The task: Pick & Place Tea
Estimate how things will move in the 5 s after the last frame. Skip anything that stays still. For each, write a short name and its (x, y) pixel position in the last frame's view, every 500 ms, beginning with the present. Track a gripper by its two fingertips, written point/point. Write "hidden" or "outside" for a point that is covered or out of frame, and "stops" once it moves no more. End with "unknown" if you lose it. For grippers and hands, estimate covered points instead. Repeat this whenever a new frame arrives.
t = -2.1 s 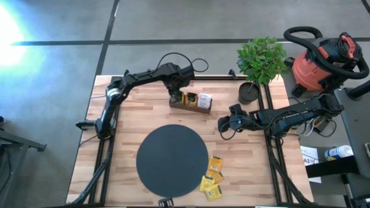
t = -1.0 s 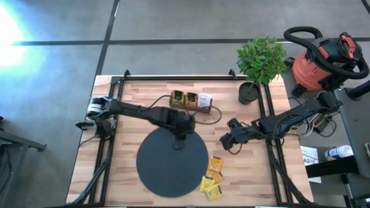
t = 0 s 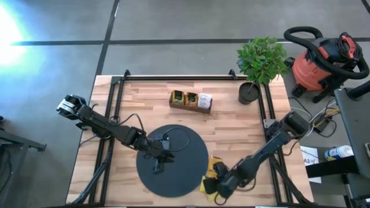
yellow tea packet: (213, 192) (213, 192) (213, 192) (213, 192) (213, 192) (213, 192) (214, 191) (219, 178) (221, 158) (217, 147) (215, 142)
robot's left gripper: (174, 158)/(174, 161) (182, 166)/(181, 169) (196, 175)/(196, 179) (202, 184)/(203, 188) (204, 188)/(205, 191) (204, 192)/(205, 195) (205, 188)/(206, 191) (205, 184)/(207, 187) (220, 170)/(221, 174) (214, 158)/(216, 161) (211, 146)/(213, 150)
robot's right gripper: (210, 187)/(211, 187) (226, 192)/(228, 192) (224, 194)/(228, 190) (221, 196)/(225, 192) (219, 191)/(222, 187) (214, 189)/(217, 185) (217, 193)/(218, 191) (223, 182)/(223, 182) (224, 160)/(224, 160) (220, 147)/(220, 147) (217, 142)/(217, 142)

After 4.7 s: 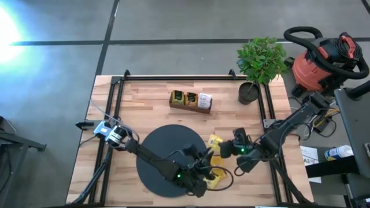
yellow tea packet: (216, 143) (215, 141) (214, 139) (213, 138) (213, 136) (211, 137) (204, 139) (189, 136) (176, 128) (172, 122) (174, 118)
robot's left gripper: (211, 148)/(213, 151) (211, 145)/(213, 148) (209, 138)/(211, 141) (210, 136)/(212, 139) (212, 137)/(212, 137) (204, 135)/(204, 135) (200, 141)/(201, 142) (186, 137)/(186, 137) (168, 129)/(168, 129) (169, 121)/(169, 121) (172, 118)/(172, 118)
robot's right gripper: (219, 144)/(219, 144) (217, 140)/(217, 140) (217, 139)/(217, 139) (216, 139)/(216, 139) (216, 140)/(216, 140) (218, 138)/(220, 136) (224, 151)/(224, 147) (209, 146)/(210, 141) (187, 123)/(189, 116) (179, 119)/(181, 112) (178, 113)/(179, 106)

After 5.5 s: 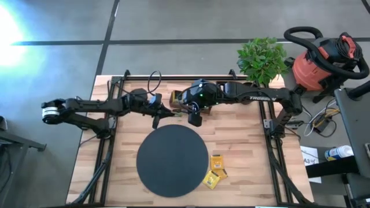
yellow tea packet: (176, 114) (177, 114) (177, 112) (176, 103) (175, 97) (176, 98) (177, 98) stops
robot's left gripper: (174, 114)/(174, 114) (175, 113)/(175, 113) (175, 113)/(175, 114) (172, 107)/(172, 109) (167, 110)/(168, 112) (161, 108)/(162, 110) (156, 108)/(158, 110) (156, 108)/(158, 110) (156, 109)/(157, 111) (161, 114)/(162, 116) (168, 129)/(168, 131)
robot's right gripper: (183, 112)/(183, 105) (181, 114)/(182, 107) (180, 110)/(180, 108) (181, 103)/(181, 103) (179, 99)/(179, 99) (179, 98)/(179, 98) (179, 100)/(179, 100) (183, 101)/(183, 99) (180, 102)/(181, 98) (200, 131)/(201, 127) (216, 165)/(218, 161)

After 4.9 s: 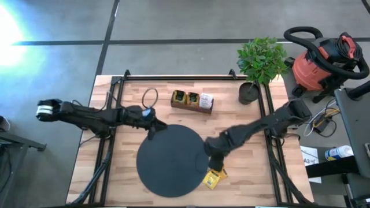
yellow tea packet: (212, 180) (212, 180) (212, 180) (212, 180) (212, 180) (211, 179) (211, 174) (211, 164) (215, 145) (212, 131) (208, 127)
robot's left gripper: (166, 125)/(167, 127) (176, 145)/(176, 147) (190, 162)/(190, 165) (199, 175)/(198, 178) (202, 183)/(201, 186) (204, 181)/(204, 184) (204, 181)/(204, 184) (201, 170)/(202, 173) (195, 138)/(196, 140) (192, 129)/(193, 129) (195, 122)/(196, 122)
robot's right gripper: (214, 158)/(215, 155) (218, 184)/(221, 183) (218, 183)/(222, 182) (216, 179)/(220, 178) (215, 181)/(219, 180) (214, 180)/(217, 179) (211, 179)/(213, 178) (213, 174)/(213, 174) (219, 147)/(219, 147) (215, 131)/(215, 131) (212, 129)/(212, 129)

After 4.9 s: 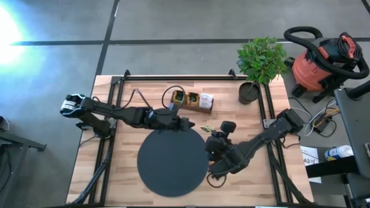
yellow tea packet: (208, 130) (206, 117) (206, 115) (206, 113) (206, 113) (205, 112) (205, 112) (205, 112) (205, 112) (198, 107) (184, 100)
robot's left gripper: (193, 124)/(194, 124) (195, 118)/(196, 116) (197, 114)/(198, 112) (199, 113)/(200, 111) (199, 110)/(201, 109) (200, 108)/(201, 106) (200, 107)/(201, 106) (202, 109)/(202, 108) (202, 109)/(202, 109) (200, 105)/(200, 105) (184, 95)/(184, 95)
robot's right gripper: (212, 131)/(212, 131) (211, 120)/(211, 120) (211, 115)/(211, 115) (211, 114)/(211, 114) (210, 114)/(210, 114) (209, 114)/(209, 114) (209, 113)/(209, 113) (208, 114)/(208, 114) (207, 115)/(207, 115) (207, 126)/(209, 122) (217, 142)/(221, 137)

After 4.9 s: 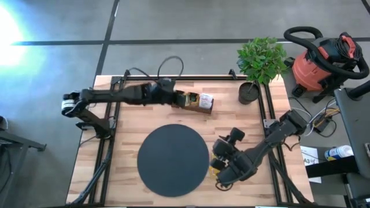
yellow tea packet: (185, 100) (181, 98) (182, 99) hidden hidden hidden hidden hidden hidden hidden (178, 97)
robot's left gripper: (184, 98)/(184, 98) (173, 96)/(173, 96) (176, 100)/(176, 100) (178, 100)/(178, 100) (175, 105)/(175, 105) (178, 101)/(178, 101) (179, 100)/(178, 101) (180, 96)/(180, 97) (183, 92)/(183, 94) (185, 96)/(185, 98) (180, 83)/(181, 84)
robot's right gripper: (216, 142)/(219, 136) (219, 144)/(222, 140) (220, 145)/(223, 142) (221, 145)/(224, 142) (223, 146)/(225, 144) stops

